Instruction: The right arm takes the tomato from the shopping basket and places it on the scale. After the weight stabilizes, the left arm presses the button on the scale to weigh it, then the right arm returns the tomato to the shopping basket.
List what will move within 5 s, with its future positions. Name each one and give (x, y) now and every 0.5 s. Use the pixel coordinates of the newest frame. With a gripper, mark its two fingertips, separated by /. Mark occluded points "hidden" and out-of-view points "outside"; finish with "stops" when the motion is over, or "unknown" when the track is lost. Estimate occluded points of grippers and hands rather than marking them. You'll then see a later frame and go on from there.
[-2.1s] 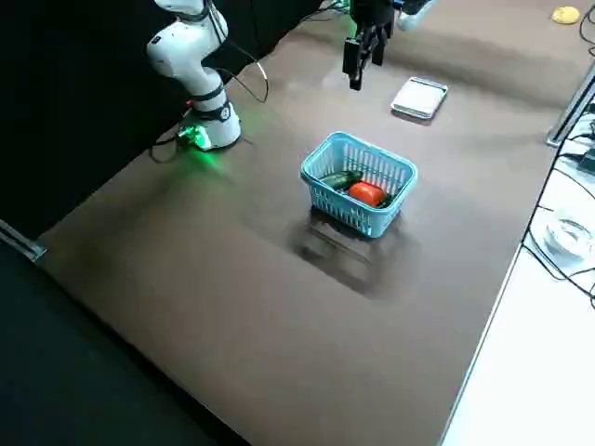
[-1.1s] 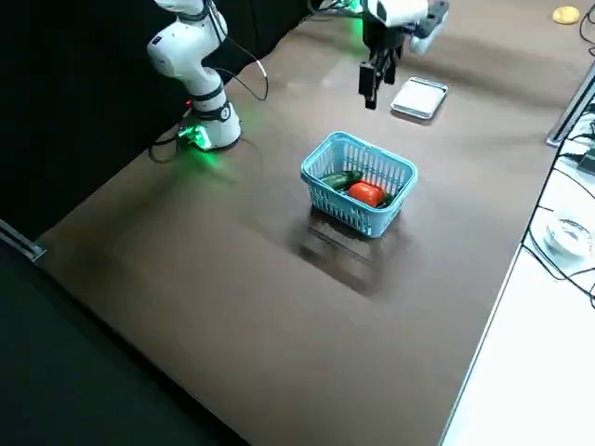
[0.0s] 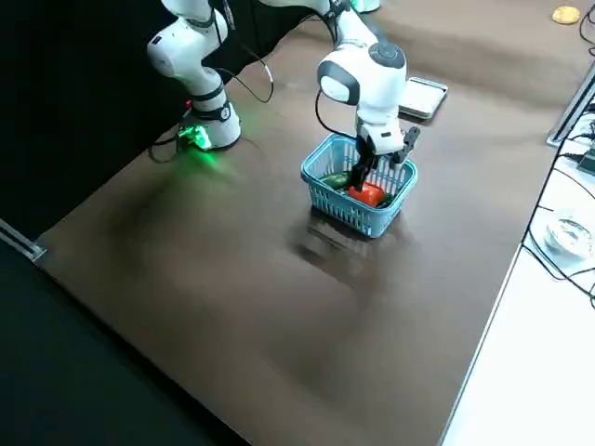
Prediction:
red tomato: (363, 194) (364, 195) (365, 195) (365, 195) (365, 195) (374, 167) (387, 135) (406, 95) (419, 76) (421, 86) (421, 86)
left gripper: (355, 190)/(373, 167) (355, 193)/(372, 173) (355, 197)/(371, 178) (356, 200)/(371, 183) (357, 201)/(370, 185) (366, 176)/(379, 159) (381, 146)/(392, 129) (403, 107)/(412, 91) (417, 90)/(424, 74) (418, 102)/(425, 85) (418, 106)/(426, 85)

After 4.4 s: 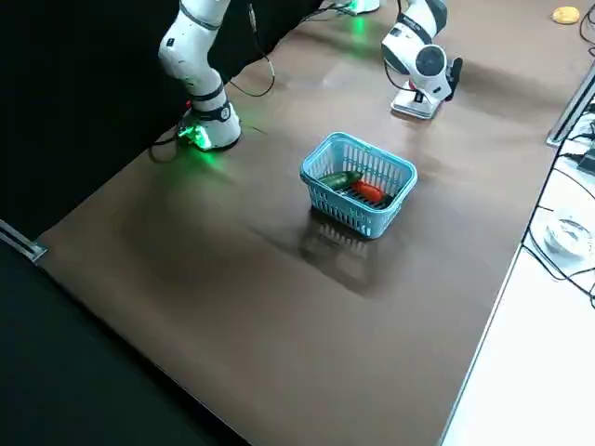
left gripper: (417, 101)/(425, 85) (418, 105)/(426, 85) (418, 109)/(427, 85) (428, 114)/(436, 88) (443, 121)/(450, 95) (459, 127)/(464, 101) (437, 121)/(445, 95) (406, 112)/(418, 85) (376, 103)/(390, 76) (367, 93)/(384, 67) (359, 83)/(378, 58)
right gripper: outside outside (463, 23)/(466, 24) (455, 35)/(458, 36) (442, 55)/(446, 55) (429, 74)/(433, 75) (425, 78)/(429, 79) stops

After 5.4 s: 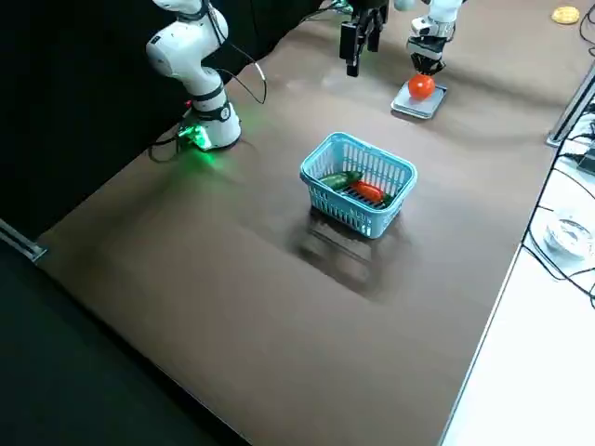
left gripper: (352, 75)/(373, 50) (352, 76)/(373, 51) (352, 76)/(374, 52) (352, 77)/(373, 52) (351, 77)/(373, 52) (367, 73)/(385, 48) (383, 68)/(397, 45) (398, 67)/(409, 44) (411, 77)/(421, 56) (424, 87)/(431, 67) (424, 91)/(431, 72)
right gripper: (422, 80)/(426, 81) (422, 80)/(426, 81) (422, 80)/(426, 81) (422, 80)/(426, 81) (422, 80)/(426, 81) (443, 56)/(450, 57) (463, 31)/(474, 34) (480, 12)/(494, 15) outside outside outside

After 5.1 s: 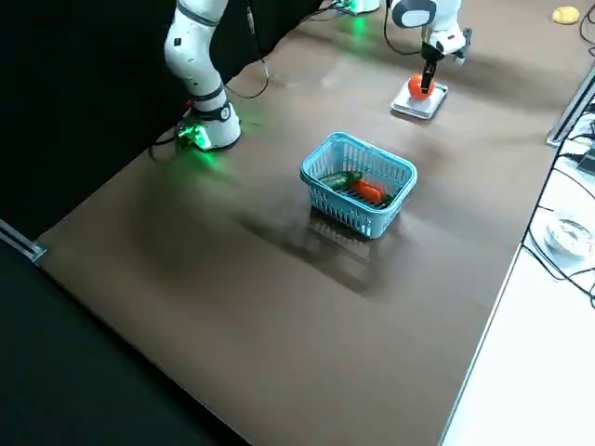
red tomato: (421, 86) (423, 86) (425, 86) (416, 98) (399, 118) (382, 137) (370, 158) (362, 177) (360, 180) (358, 184) (364, 191)
left gripper: (424, 92)/(430, 72) (424, 93)/(430, 75) (424, 94)/(430, 78) (413, 107)/(420, 91) (394, 127)/(403, 111) (375, 147)/(387, 131) (363, 168)/(376, 151) (356, 187)/(368, 170) (354, 191)/(366, 174) (351, 195)/(365, 177) (351, 196)/(367, 175)

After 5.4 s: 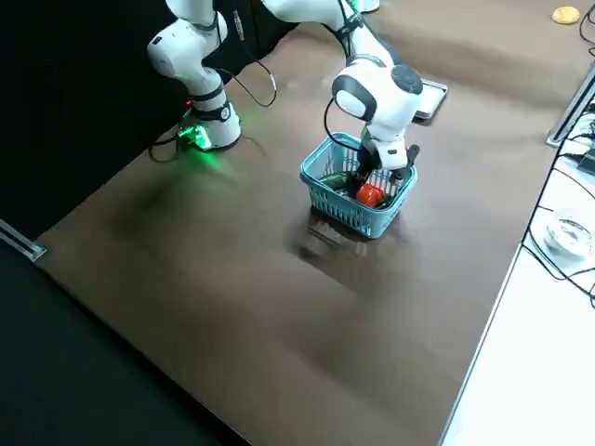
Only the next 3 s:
left gripper: (351, 196)/(369, 173) (368, 158)/(385, 134) (368, 131)/(385, 108) (362, 108)/(381, 84) (357, 84)/(377, 60) (362, 77)/(382, 53) (368, 67)/(388, 43)

